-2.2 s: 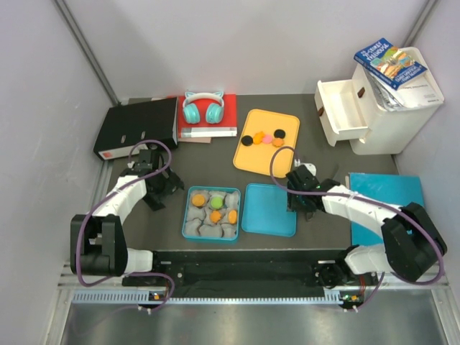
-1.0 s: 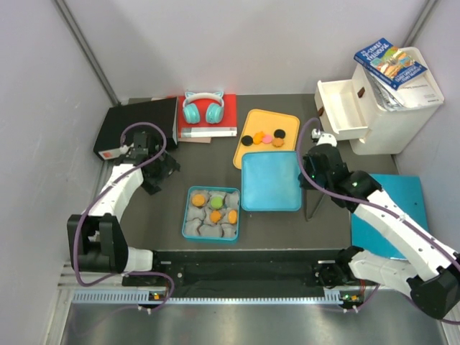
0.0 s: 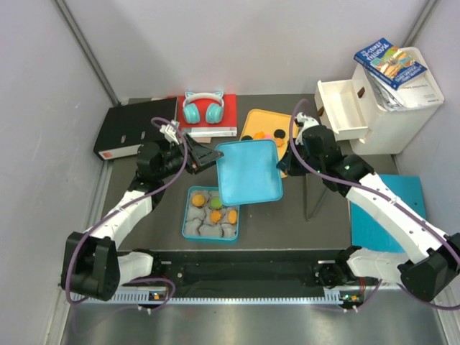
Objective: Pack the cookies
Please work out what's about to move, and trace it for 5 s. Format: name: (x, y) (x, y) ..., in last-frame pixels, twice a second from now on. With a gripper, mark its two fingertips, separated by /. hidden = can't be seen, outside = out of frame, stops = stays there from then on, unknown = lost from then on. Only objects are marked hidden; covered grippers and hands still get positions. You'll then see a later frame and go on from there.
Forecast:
blue tin lid: (249, 172) (248, 175) (264, 193) (277, 206) (277, 206) (277, 206) (273, 207) (278, 186) (269, 180) (258, 175) (251, 175)
robot's left gripper: (217, 160)/(222, 153) (222, 160)/(225, 158) (222, 151)/(223, 150) (218, 152)/(226, 147) (204, 161)/(216, 155) (202, 166)/(214, 159) (202, 168)/(214, 160) (202, 172)/(217, 162) (217, 158)/(225, 151) (225, 162)/(233, 155) (231, 159)/(233, 157)
robot's right gripper: (278, 165)/(278, 165) (275, 165)/(275, 165) (273, 161)/(286, 161) (279, 171)/(293, 170) (294, 204)/(307, 206) (299, 217)/(306, 218) (299, 212)/(299, 212) (309, 190)/(309, 190) (301, 185)/(301, 185) (286, 172)/(286, 172) (279, 173)/(279, 173)

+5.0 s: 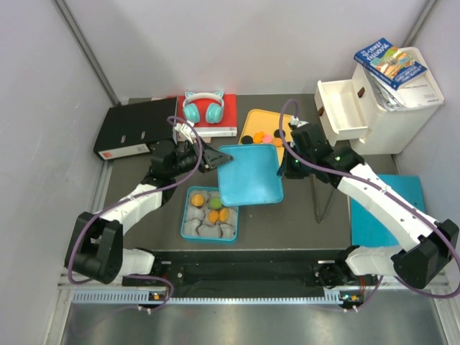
blue tin lid: (250, 175) (249, 174) (254, 135) (238, 153) (238, 153) (244, 157) (243, 159) (247, 159) (265, 128) (276, 113) (270, 128)
robot's left gripper: (231, 158)/(233, 157) (232, 156)/(233, 156) (238, 117)/(240, 117) (249, 148)/(250, 149) (258, 160)/(258, 161) (263, 164)/(263, 166) (262, 165)/(262, 166) (259, 156)/(262, 166) (247, 150)/(254, 162) (209, 143)/(226, 152) (151, 133)/(176, 123)
robot's right gripper: (279, 173)/(279, 173) (271, 168)/(290, 169) (281, 151)/(307, 154) (279, 133)/(299, 141) (263, 136)/(279, 145) (260, 142)/(273, 150) (262, 148)/(264, 150) (261, 146)/(262, 147) (277, 113)/(277, 114) (292, 99)/(292, 99) (292, 103)/(292, 104)

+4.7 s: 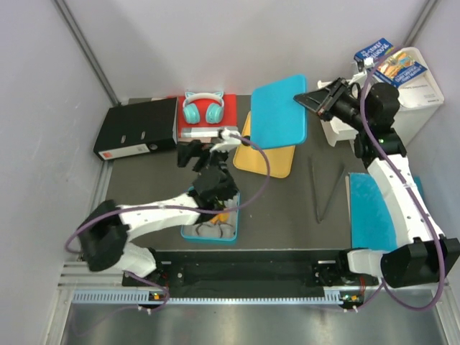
blue tin lid: (279, 112) (265, 138) (240, 183) (233, 195) (232, 207) (232, 209) (231, 210) (227, 212) (229, 215) (228, 216) (223, 214)
robot's left gripper: (179, 143)/(204, 144) (159, 145)/(182, 133) (166, 176)/(183, 160) (168, 192)/(178, 182) (174, 192)/(174, 192) (177, 196)/(177, 195) (182, 199)/(182, 199) stops
robot's right gripper: (295, 97)/(296, 97) (281, 120)/(281, 121) (252, 165)/(253, 166) (245, 177)/(246, 178) (246, 190)/(246, 191) (244, 193)/(244, 194) (248, 194)/(248, 194) (241, 195)/(242, 196) (240, 194)/(243, 199) (242, 197)/(245, 201) (239, 195)/(239, 196)

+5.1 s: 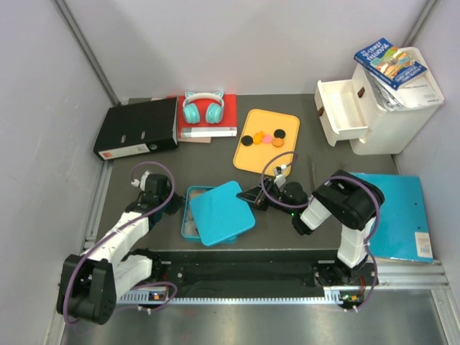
blue tin lid: (222, 213) (221, 213) (223, 212) (224, 212) (224, 212) (224, 212) (224, 212) (224, 212) (221, 216) (215, 215) (211, 213)
robot's right gripper: (237, 194)/(238, 196) (232, 188)/(236, 194) (230, 187)/(239, 192) (235, 197)/(248, 201) (236, 194)/(250, 197) (251, 181)/(260, 182) (271, 193)/(271, 193) (262, 207)/(262, 207) (252, 215)/(252, 215) (242, 215)/(242, 215) (241, 214)/(241, 214)

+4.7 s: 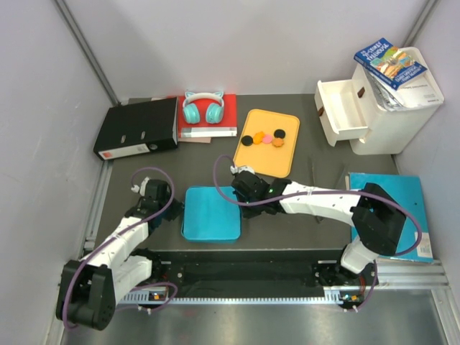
robot's left gripper: (184, 206)/(184, 206) (184, 206)/(184, 206) (178, 205)/(178, 205) (167, 203)/(167, 203) (164, 202)/(168, 198) (163, 203)/(169, 196) (163, 205)/(169, 199) (163, 207)/(169, 200) (163, 208)/(169, 201) (164, 209)/(170, 202) (162, 206)/(168, 198)
robot's right gripper: (242, 215)/(242, 215) (240, 214)/(240, 214) (239, 206)/(239, 206) (239, 203)/(239, 203) (221, 242)/(221, 242) (212, 242)/(212, 242) (206, 249)/(206, 249) (208, 246)/(208, 246) (206, 241)/(206, 241) (203, 236)/(203, 236) (204, 223)/(204, 223)

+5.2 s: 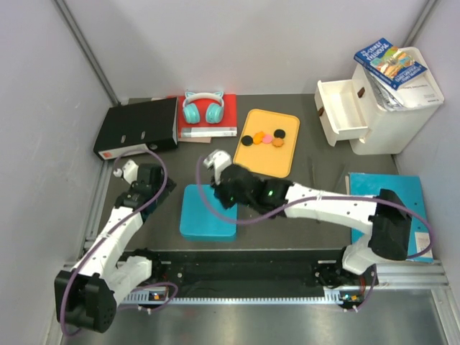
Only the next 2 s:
robot's left gripper: (157, 199)/(170, 184) (181, 186)/(195, 173) (200, 198)/(201, 198) (201, 202)/(201, 202) (193, 194)/(201, 188)

